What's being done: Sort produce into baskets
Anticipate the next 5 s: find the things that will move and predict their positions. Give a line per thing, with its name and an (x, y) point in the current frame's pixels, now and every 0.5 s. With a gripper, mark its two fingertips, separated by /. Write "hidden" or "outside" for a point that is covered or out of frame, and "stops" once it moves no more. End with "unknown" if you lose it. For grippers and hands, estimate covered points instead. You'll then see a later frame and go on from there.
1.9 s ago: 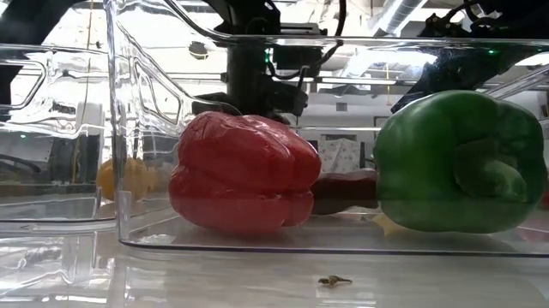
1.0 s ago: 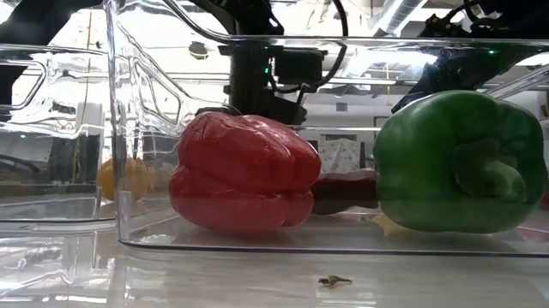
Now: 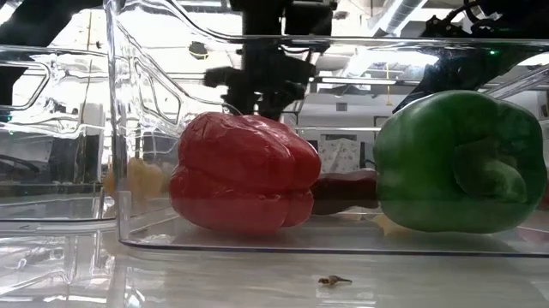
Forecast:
red bell pepper: (244, 173) (244, 173) (244, 173) (244, 173) (238, 173) (225, 173) stops
green bell pepper: (460, 163) (460, 163) (460, 163) (460, 163) (469, 163) (488, 165) stops
long red-green pepper: hidden hidden hidden (269, 97) (330, 104) (351, 194) stops
robot's left gripper: (267, 141)/(249, 143) (262, 177)/(242, 180) (250, 191)/(235, 194) (279, 132)/(271, 132) (340, 32)/(325, 10) (348, 69)/(333, 50) (343, 136)/(339, 141) (338, 147)/(337, 152) (336, 165)/(331, 173) (336, 187)/(331, 195) (339, 185)/(329, 196)

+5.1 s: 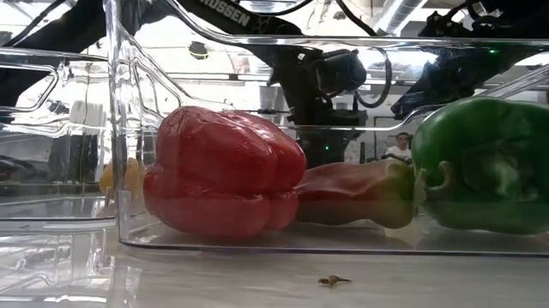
long orange-red pepper: hidden hidden hidden (297, 130) (334, 118) (381, 102) (341, 127) stops
robot's left gripper: (341, 184)/(330, 195) (331, 187)/(319, 198) (326, 188)/(319, 194) (309, 145)/(303, 147) (348, 25)/(338, 5) outside (363, 52)/(352, 22) (354, 78)/(342, 65) (296, 47)/(295, 44) outside outside
robot's right gripper: (392, 110)/(396, 115) (392, 110)/(396, 115) (392, 110)/(396, 115) (393, 106)/(398, 111) (394, 105)/(398, 110) (393, 104)/(398, 109) (404, 118)/(404, 123) (408, 147)/(408, 147) (408, 183)/(412, 181) (409, 196)/(416, 197) (376, 123)/(384, 133)

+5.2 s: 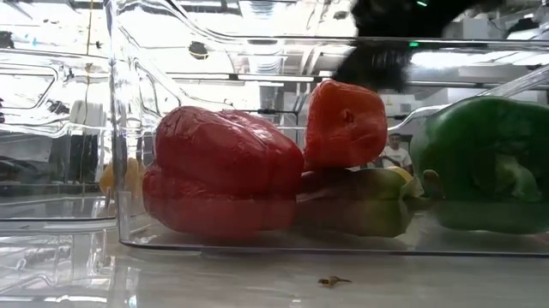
dark green lime: (348, 87) (209, 48) (141, 149) (127, 178) (123, 180) stops
long yellow pepper: hidden hidden hidden hidden hidden hidden hidden (364, 68) (359, 137) (364, 150) (364, 150)
orange-yellow fruit: (129, 179) (129, 179) (114, 179) (109, 179) (106, 179) (104, 179) (101, 179) (97, 179) stops
robot's right gripper: (330, 83)/(338, 98) (182, 37)/(194, 55) (135, 37)/(152, 62) (272, 98)/(286, 101) (322, 169)/(338, 168) (331, 198)/(347, 194) (328, 181)/(337, 183) (365, 21)/(353, 56) (391, 62)/(385, 91) (488, 106)/(483, 100) (467, 156)/(452, 152)

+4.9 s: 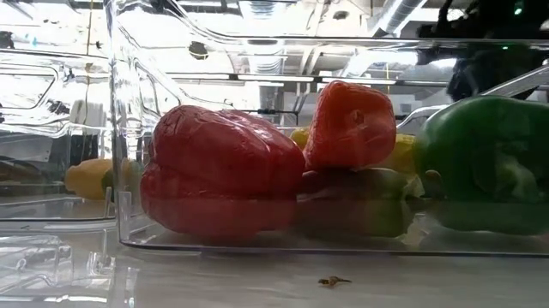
red bell pepper: (221, 173) (220, 173) (220, 173) (220, 173) (220, 173) (220, 173) (220, 173) (220, 173) (201, 172) (196, 172) (196, 172)
long red-green pepper: (345, 202) (345, 202) (345, 202) (345, 202) (345, 202) (345, 202) (345, 202) (345, 202) (330, 203) (326, 203) (326, 203)
long orange-red pepper: (351, 127) (350, 127) (350, 127) (350, 127) (350, 127) (350, 127) (350, 127) (350, 127) (338, 123) stops
dark green lime: (123, 182) (123, 182) (123, 182) (123, 182) (123, 182) (124, 182) (139, 182) (142, 182) hidden hidden hidden
light green oval fruit: hidden hidden hidden hidden (263, 85) (137, 134) (29, 178) (48, 178) stops
orange-yellow fruit: (96, 179) (96, 179) (96, 179) (96, 179) (96, 179) (96, 179) (100, 179) (105, 179) (109, 179) stops
clear plastic bin: (335, 141) (333, 141) (333, 141) (333, 141) (333, 141) (333, 141) (333, 141) (333, 141) (320, 140) (316, 139) (316, 139)
robot's right gripper: (470, 146)/(457, 144) (449, 182)/(435, 182) (449, 193)/(441, 191) (411, 128)/(407, 130) (261, 56)/(265, 69) (149, 52)/(161, 71) (290, 98)/(290, 105) (398, 141)/(388, 157) (386, 159)/(374, 178) (384, 136)/(371, 155) (410, 136)/(388, 154)

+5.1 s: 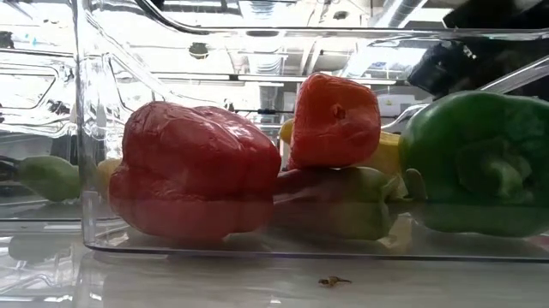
long yellow pepper: (353, 148) (355, 151) (357, 181) (357, 181) (357, 185) stops
light green oval fruit: (51, 178) (51, 178) (51, 178) (51, 178) (51, 178) (51, 178) (40, 181) (39, 181) (33, 181) stops
yellow lemon: hidden hidden hidden hidden (371, 154) (260, 87) (165, 87) (103, 153) (103, 177) stops
robot's left gripper: outside (221, 3)/outside outside outside outside outside outside outside outside stops
robot's right gripper: (416, 151)/(392, 166) (398, 131)/(368, 141) (386, 155)/(349, 166) (387, 198)/(351, 203) (360, 138)/(341, 148) (249, 84)/(246, 99) (155, 66)/(162, 88) (203, 87)/(210, 103) (376, 144)/(386, 143) (501, 147)/(490, 139) outside/(532, 152)

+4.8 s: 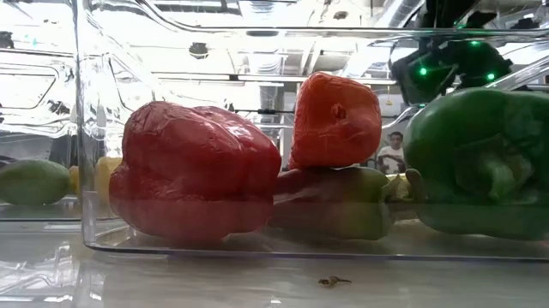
light green oval fruit: (33, 181) (33, 181) (33, 181) (33, 181) (33, 181) (29, 181) (23, 181) (18, 181) stops
round dark red fruit: hidden hidden hidden hidden (230, 49) (174, 84) (80, 142) (73, 167) stops
robot's right gripper: outside/(529, 146) outside/(537, 160) outside/(533, 176) (398, 137)/(400, 138) (261, 24)/(268, 60) (177, 46)/(189, 73) (229, 98)/(238, 106) (303, 151)/(314, 148) (335, 171)/(350, 167) (338, 193)/(352, 190) (340, 189)/(346, 187)

